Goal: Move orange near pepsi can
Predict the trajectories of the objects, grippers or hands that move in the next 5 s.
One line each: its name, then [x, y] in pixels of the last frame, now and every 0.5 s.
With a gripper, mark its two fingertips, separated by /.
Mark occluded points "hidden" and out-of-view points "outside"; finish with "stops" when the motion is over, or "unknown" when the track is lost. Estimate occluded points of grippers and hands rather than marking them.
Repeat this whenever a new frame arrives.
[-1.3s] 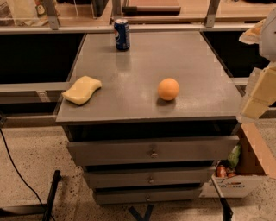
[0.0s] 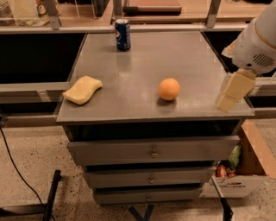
robot gripper: [221, 108]/[223, 53] [207, 107]/[213, 54] [194, 106]/[204, 54] [188, 107]/[200, 56] [183, 108]/[195, 58] [177, 108]/[189, 61] [172, 107]/[183, 64] [168, 106]/[176, 69] [166, 105]/[172, 74] [165, 104]/[168, 80] [165, 104]/[167, 82]

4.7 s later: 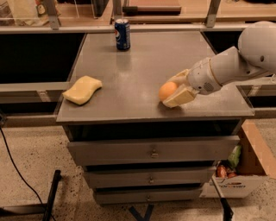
orange: [169, 93] [169, 93] [168, 83] [167, 68] [166, 54] [160, 49] [154, 44] [148, 42] [142, 40] [138, 41] [135, 41]
robot gripper: [165, 104]/[167, 82] [165, 104]/[166, 82] [163, 93]/[166, 73] [161, 78]/[166, 58] [160, 63]/[166, 44] [154, 57]/[161, 40] [147, 51]/[157, 35] [141, 49]/[151, 34] [135, 47]/[145, 33] [131, 47]/[141, 34] [128, 47]/[139, 34]

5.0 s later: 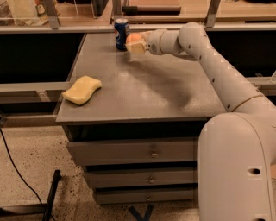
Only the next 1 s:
orange: [135, 41] [132, 43] [131, 46]
robot gripper: [128, 47]/[139, 34] [125, 49]/[140, 33] [120, 56]/[146, 29]

